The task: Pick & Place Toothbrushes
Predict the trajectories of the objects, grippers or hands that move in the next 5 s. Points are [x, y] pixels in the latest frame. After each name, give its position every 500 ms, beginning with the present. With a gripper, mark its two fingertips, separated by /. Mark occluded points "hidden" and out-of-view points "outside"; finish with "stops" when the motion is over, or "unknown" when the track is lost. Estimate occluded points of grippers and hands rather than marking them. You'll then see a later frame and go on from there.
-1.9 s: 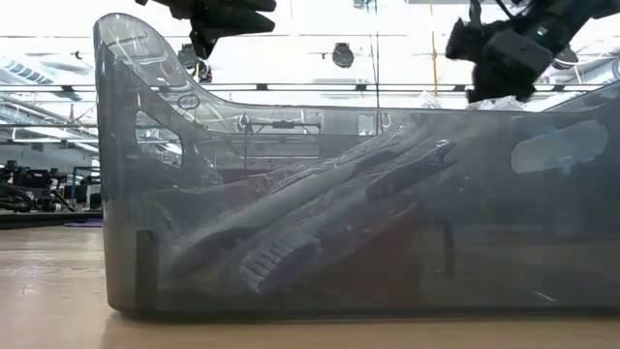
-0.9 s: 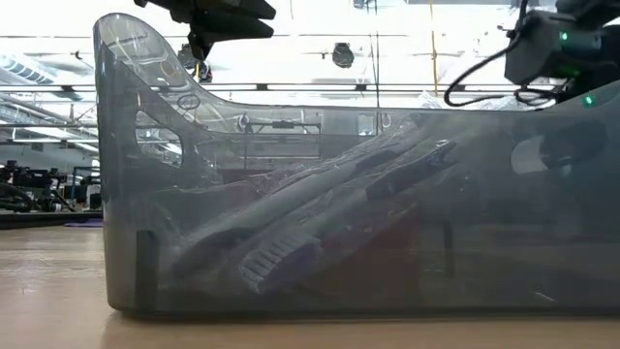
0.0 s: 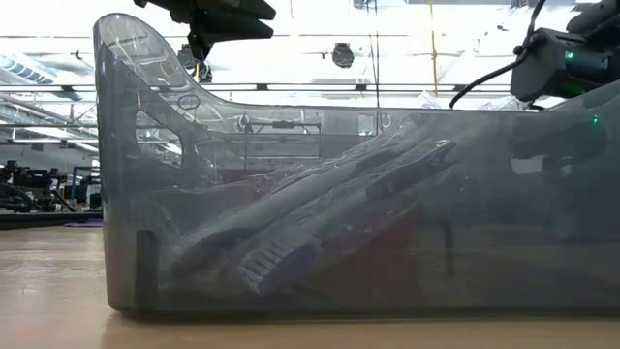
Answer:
pink toothbrush: hidden hidden [402, 74] [381, 54] [361, 42] [358, 45] [358, 45] [357, 48] [357, 50] [343, 59] [312, 104]
robot's left gripper: [274, 31]/[276, 16] [274, 31]/[276, 16] [277, 25]/[279, 9] [298, 4]/outside [329, 11]/outside [336, 12]/outside [334, 3]/outside [357, 4]/outside outside [360, 25]/[360, 25] [329, 83]/[329, 83]
robot's right gripper: [578, 236]/[581, 233] [572, 228]/[572, 228] [444, 127]/[444, 128] [370, 32]/[370, 33] [352, 29]/[352, 30] [349, 29]/[349, 30] [349, 30]/[349, 31] [349, 34]/[349, 35] [349, 36]/[349, 38] [354, 62]/[359, 69] [355, 69]/[362, 76]

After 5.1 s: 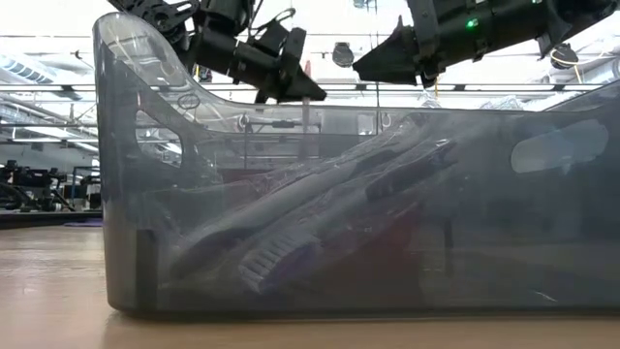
pink toothbrush: [305, 114] [309, 128] hidden hidden hidden hidden hidden hidden hidden hidden hidden
robot's left gripper: [325, 92]/[325, 92] [326, 113]/[327, 112] [337, 150]/[337, 150] [334, 157]/[336, 156] [327, 158]/[336, 155] [251, 154]/[258, 153] [130, 149]/[142, 146] outside/[23, 188] outside outside outside
robot's right gripper: [355, 69]/[361, 76] [356, 69]/[362, 77] [358, 78]/[364, 85] [358, 79]/[364, 86] [358, 79]/[364, 86] [361, 87]/[366, 92] [361, 88]/[367, 94] [361, 90]/[367, 95] stops

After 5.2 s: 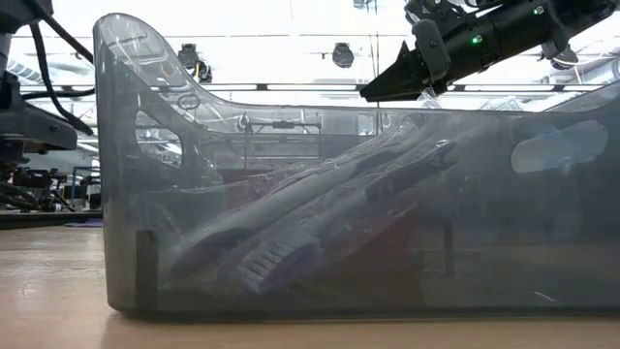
wrapped red toothbrush: hidden [10, 231] [58, 168] [233, 55] [267, 62] [301, 69] [334, 76] [335, 83] [330, 104] [314, 133] [297, 149]
robot's left gripper: outside outside [145, 147]/[146, 147] [266, 18]/[266, 17] [320, 4]/[321, 4] [345, 35]/[345, 34] [345, 33]/[346, 31] [323, 41]/[330, 31] [291, 57]/[297, 46] [286, 61]/[290, 51] [283, 64]/[288, 54]
robot's right gripper: [363, 94]/[368, 98] [363, 94]/[368, 98] [361, 90]/[366, 96] [346, 36]/[348, 50] [344, 17]/[345, 33] [345, 10]/[345, 19] [344, 20]/[344, 21] [343, 29]/[343, 29] [347, 51]/[347, 52] [332, 98]/[333, 99] [308, 113]/[308, 114]

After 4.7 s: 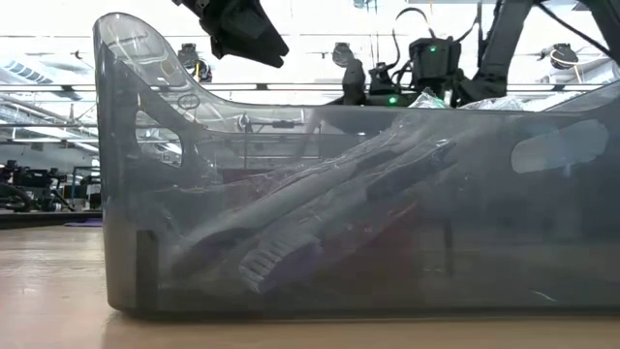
wrapped red toothbrush: [305, 143] [295, 151] [295, 156] hidden hidden hidden hidden hidden hidden hidden hidden
robot's left gripper: [284, 63]/[288, 53] [283, 65]/[288, 54] [279, 69]/[284, 59] [241, 99]/[247, 94] [135, 136]/[144, 134] outside outside outside outside outside [135, 83]/[135, 83]
robot's right gripper: [319, 110]/[320, 111] [307, 115]/[308, 116] [304, 111]/[311, 124] [315, 95]/[323, 107] [314, 98]/[321, 110] [311, 92]/[316, 104] [311, 92]/[316, 104] [311, 92]/[316, 104] [311, 92]/[316, 104] [311, 92]/[316, 104] [306, 72]/[310, 88]

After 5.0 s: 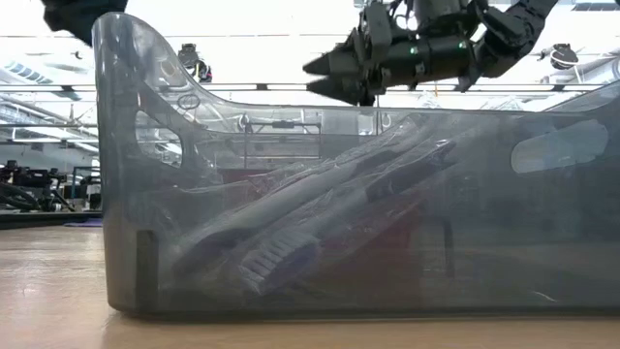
wrapped blue toothbrush: hidden hidden hidden hidden hidden hidden [142, 201] [199, 146] [256, 92] [277, 81] [288, 81]
robot's left gripper: [135, 83]/[135, 83] [186, 51]/[186, 51] [191, 135]/[193, 134] [206, 182]/[219, 172] [208, 231]/[224, 223] [207, 241]/[211, 239] [173, 198]/[174, 198] [251, 74]/[251, 74] [281, 56]/[281, 56] [289, 64]/[290, 63] [275, 47]/[277, 42]
robot's right gripper: [306, 72]/[310, 88] [304, 43]/[305, 62] [304, 49]/[305, 68] [305, 50]/[305, 70] [305, 52]/[306, 71] [305, 53]/[306, 72] [305, 57]/[306, 76] [305, 52]/[306, 72] [302, 22]/[302, 47] [298, 41]/[298, 43] [301, 44]/[301, 45]

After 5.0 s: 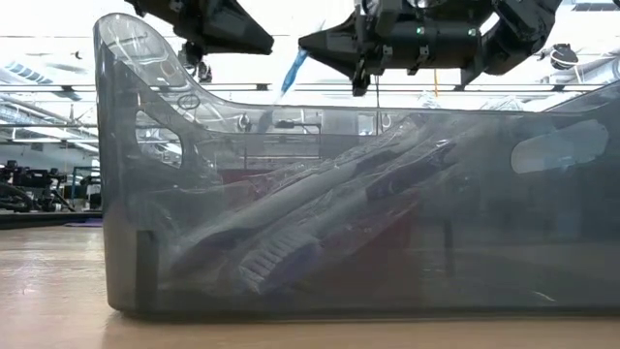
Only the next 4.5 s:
wrapped blue toothbrush: [288, 81] [293, 81] [294, 98] [293, 119] [293, 136] [299, 132] [308, 123] hidden hidden hidden
robot's left gripper: [275, 47]/[277, 42] [252, 40]/[255, 30] [244, 56]/[247, 45] [243, 54]/[246, 44] [242, 56]/[244, 46] [242, 56]/[244, 46] [240, 60]/[242, 51] [240, 60]/[242, 51] [234, 84]/[238, 82] [221, 94]/[223, 91]
robot's right gripper: [301, 44]/[301, 45] [305, 33]/[305, 35] [314, 39]/[315, 42] [298, 92]/[299, 94] [299, 98]/[302, 105] [295, 86]/[303, 109] [314, 68]/[319, 92] [336, 40]/[340, 58] [383, 71]/[385, 83] [433, 79]/[433, 91]

